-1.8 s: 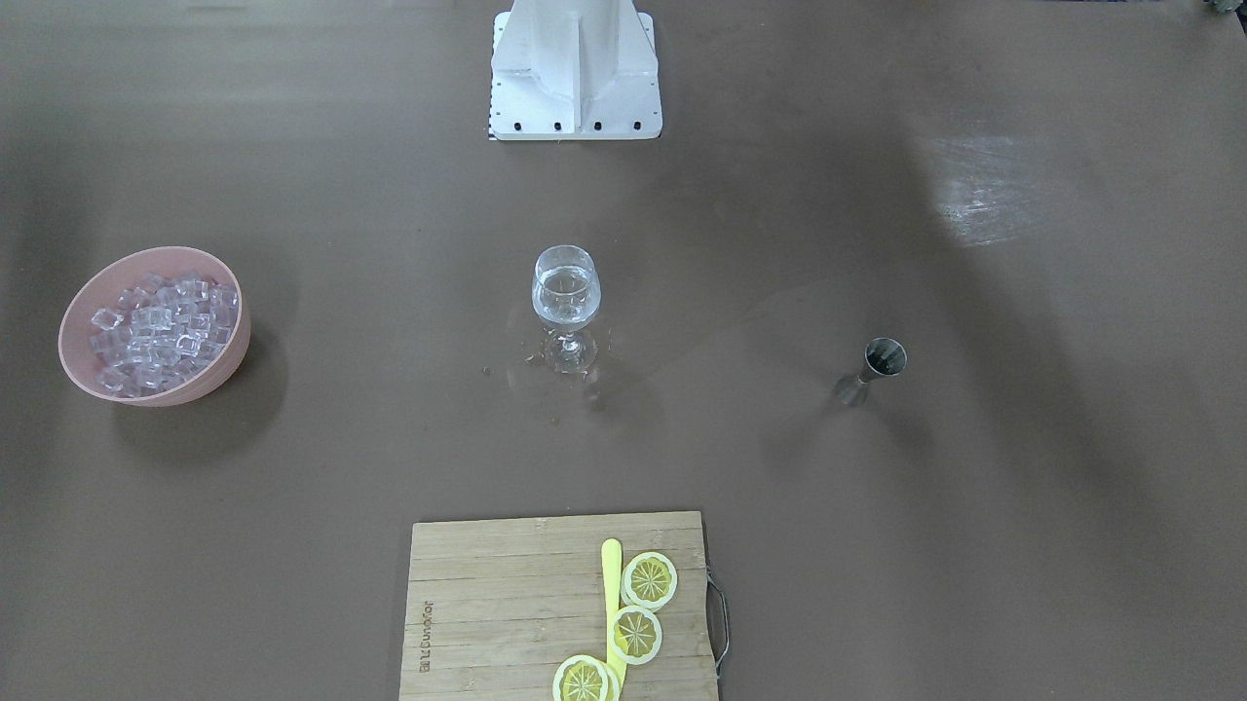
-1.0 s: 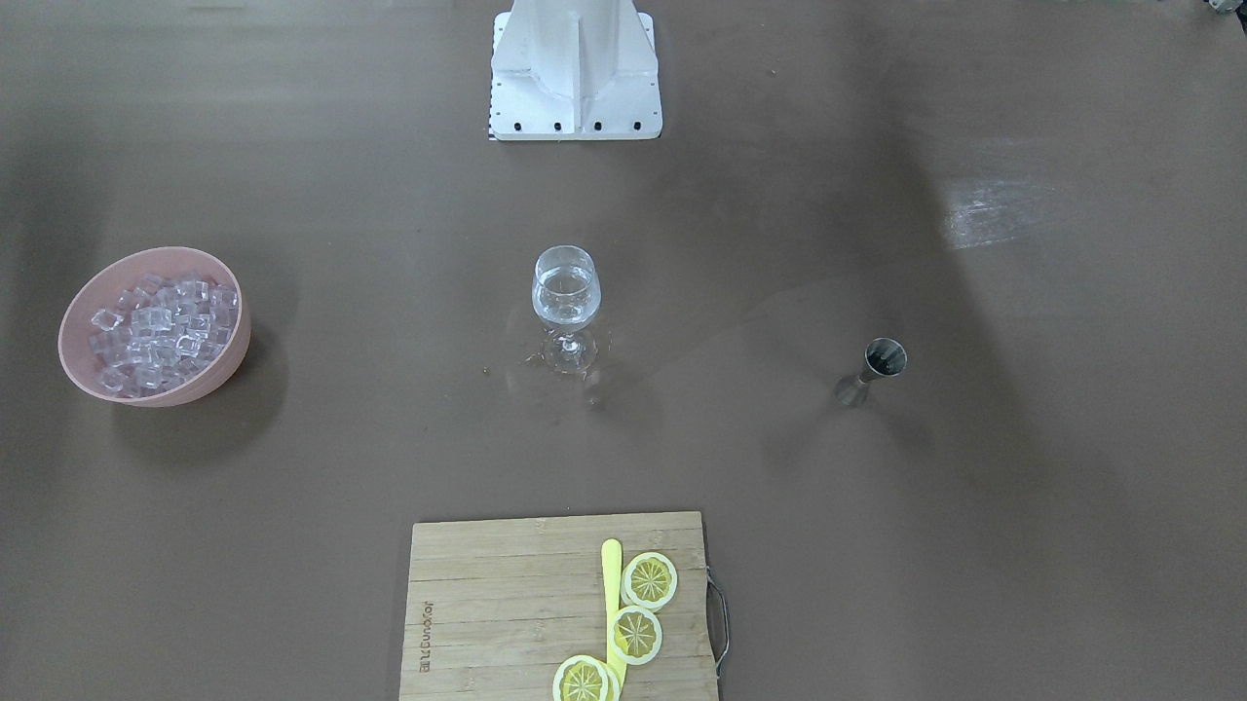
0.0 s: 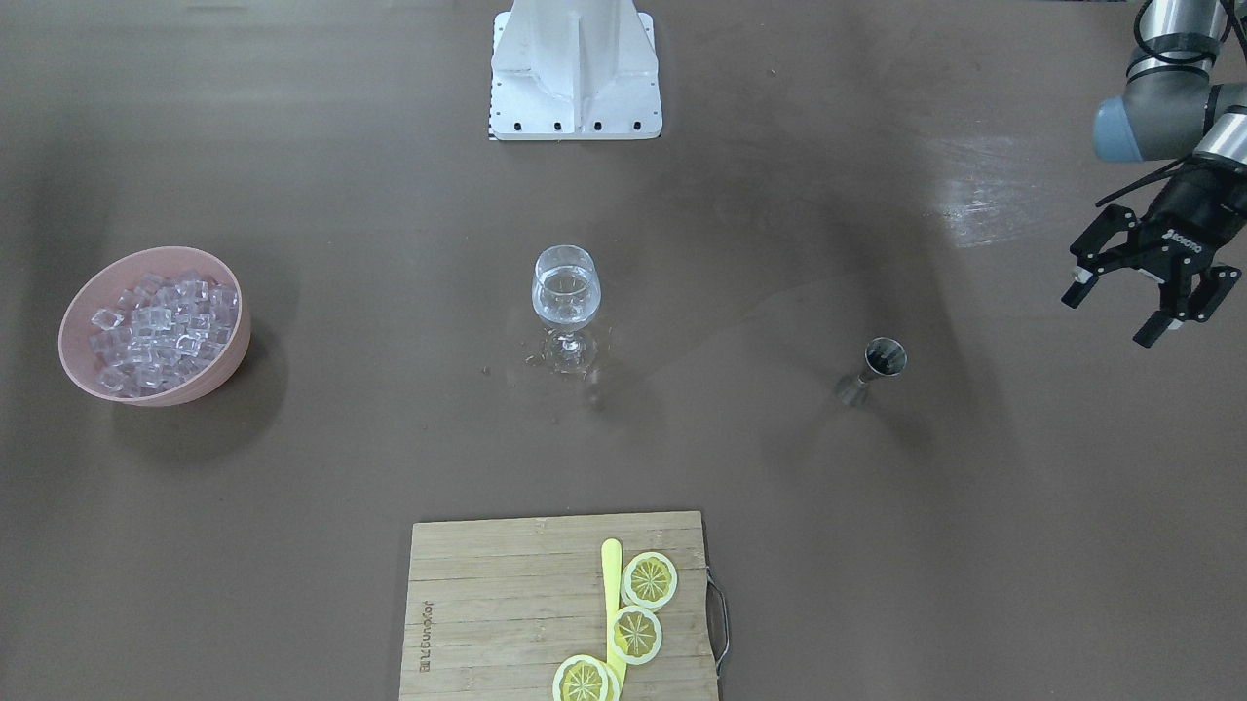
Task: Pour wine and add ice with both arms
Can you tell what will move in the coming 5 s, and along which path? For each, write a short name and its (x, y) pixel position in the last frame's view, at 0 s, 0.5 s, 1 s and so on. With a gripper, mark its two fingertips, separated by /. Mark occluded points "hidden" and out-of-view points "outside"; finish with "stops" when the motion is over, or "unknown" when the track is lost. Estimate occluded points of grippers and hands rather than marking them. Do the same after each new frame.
steel jigger: (871, 372) (871, 372) (871, 372) (871, 372) (871, 372) (871, 372) (871, 372) (866, 373) (859, 374) (851, 377) (831, 372)
robot's left gripper: (1143, 343)/(1073, 308) (1026, 345)/(960, 310) (976, 339)/(913, 304) (929, 351)/(868, 318) (919, 365)/(863, 340) (909, 376)/(848, 353) (898, 383)/(837, 361) (889, 388)/(830, 368) (866, 387)/(837, 376) (848, 395)/(833, 388) (833, 397)/(817, 390)

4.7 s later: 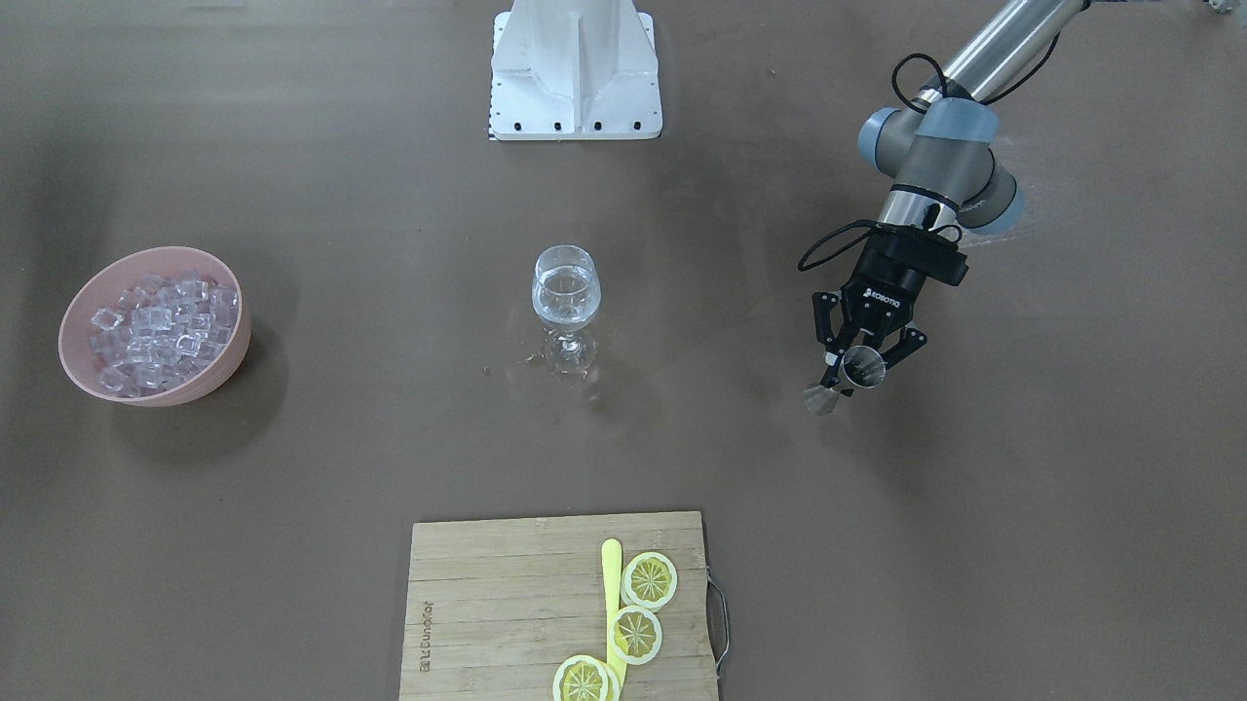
steel jigger: (848, 378) (822, 369) (796, 359) (757, 339) (718, 320) (681, 307) (643, 294) (625, 292) (615, 294) stops
robot's left gripper: (843, 395)/(827, 389) (824, 393)/(808, 385) (779, 375)/(763, 366) (754, 363)/(739, 353) (721, 344)/(706, 334) (671, 326)/(658, 316) (647, 319)/(637, 311) (623, 302)/(615, 297) (614, 303)/(610, 301) (609, 310)/(607, 310) (616, 319)/(616, 320)

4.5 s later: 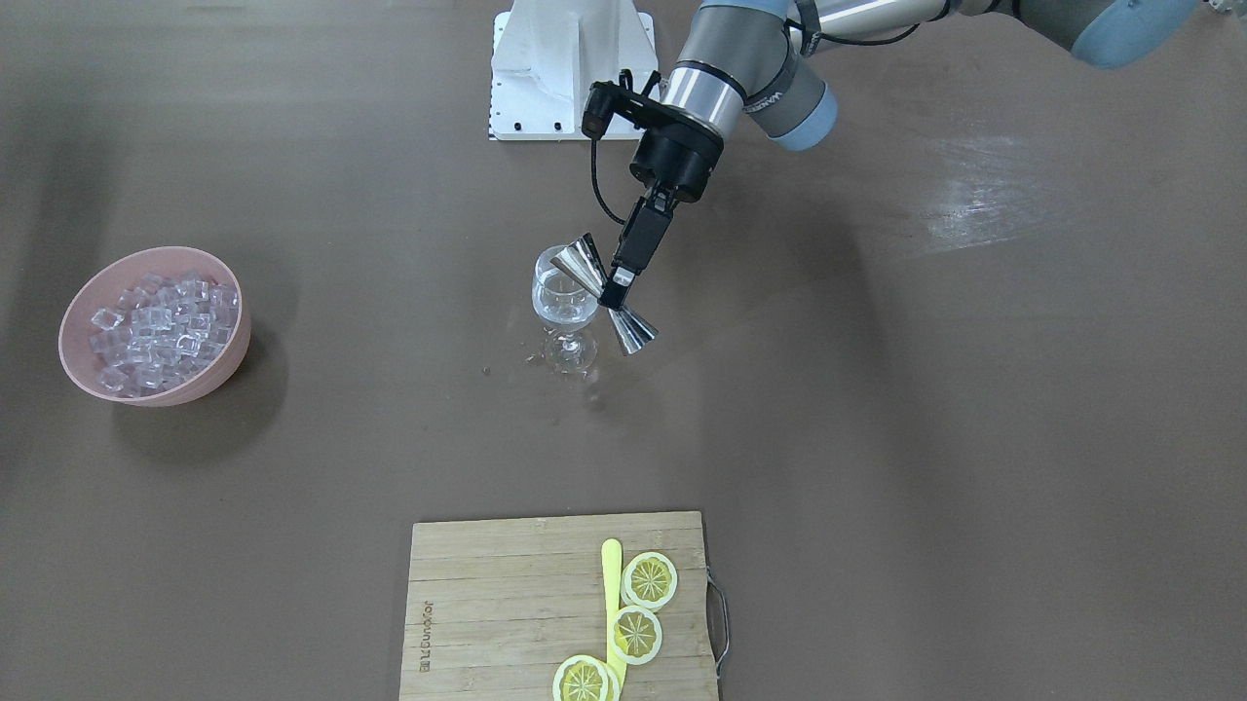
steel jigger: (604, 296) (610, 300) (617, 304) (618, 305) (615, 304) (620, 298) (698, 321) (878, 377) (1060, 434) (1109, 454) (1114, 463)
robot's left gripper: (609, 311)/(607, 311) (617, 319)/(617, 320) (621, 321)/(622, 323) (621, 321)/(624, 324) (618, 320)/(624, 324) (611, 307)/(614, 311) (700, 336)/(688, 335) (891, 393)/(870, 391) (1071, 446)/(1051, 446) (1126, 474)/(1110, 476) (1125, 482)/(1109, 484)

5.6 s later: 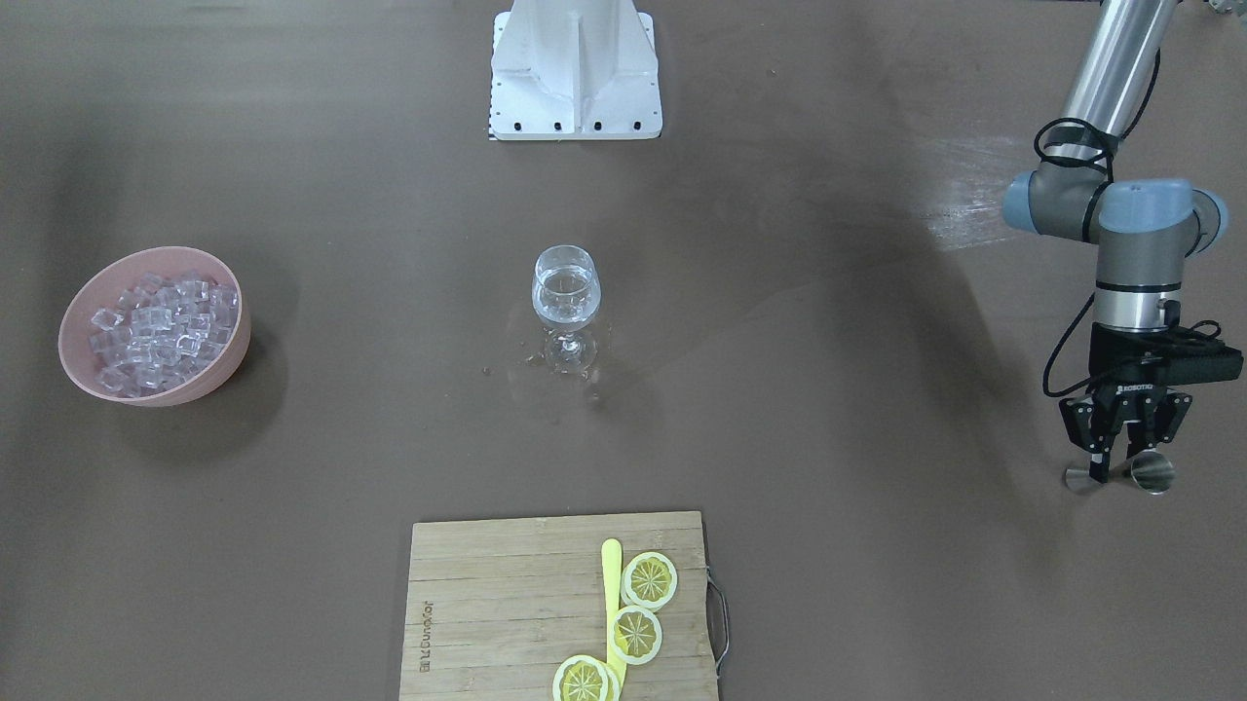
clear ice cube: (189, 292) (189, 292) (189, 292) (189, 292) (189, 292) (189, 292) (189, 292) (196, 292) (252, 288) (308, 285) (375, 278)
robot's left gripper: (1130, 478)/(1108, 480) (1158, 444)/(1087, 447) (1155, 381)/(1087, 377) outside/(1191, 357) outside outside outside stops
robot's right gripper: outside outside outside outside (114, 314)/(24, 332) (174, 315)/(95, 331) (190, 315)/(122, 330) (195, 316)/(135, 329) (190, 327)/(167, 332) (205, 316)/(186, 321) (404, 285)/(385, 288)

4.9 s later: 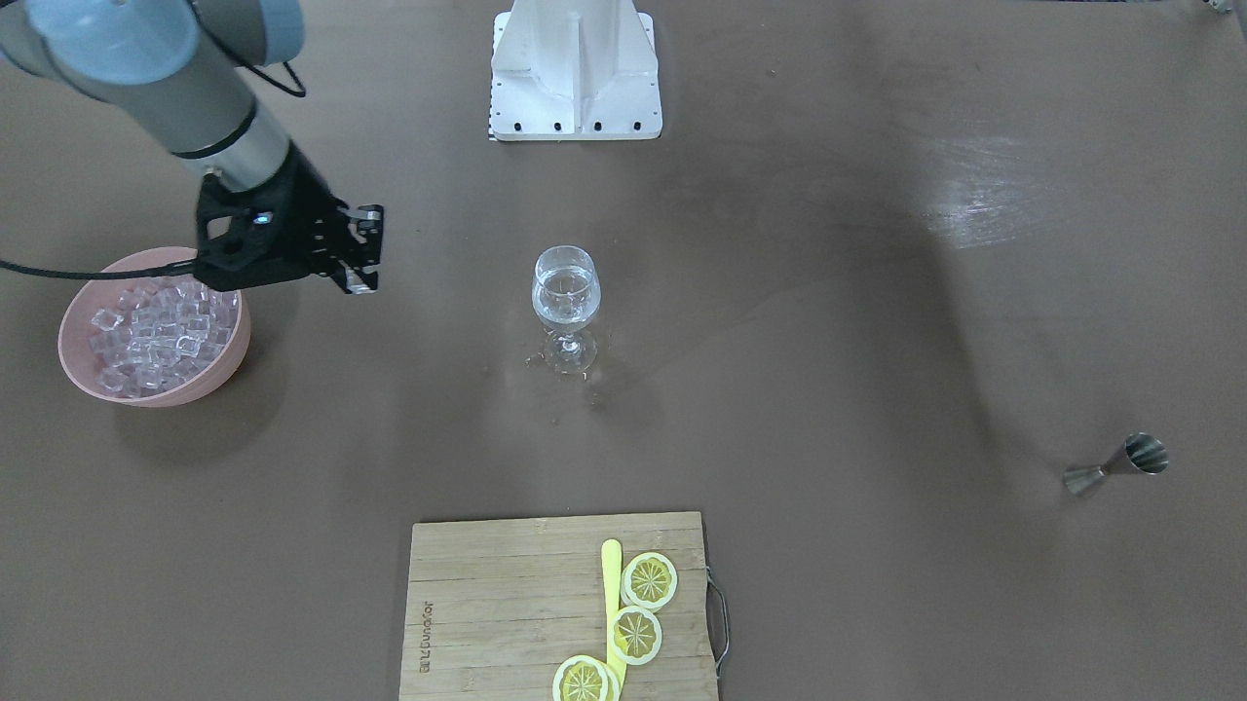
clear ice cube: (359, 282) (511, 240) (542, 254) (561, 274) (565, 301) stops
robot's right gripper: (379, 290)/(360, 294) (537, 249)/(517, 252) (566, 244)/(546, 247) (574, 259)/(551, 262) (572, 262)/(491, 270) (368, 301)/(281, 313) (29, 339)/outside outside outside outside outside

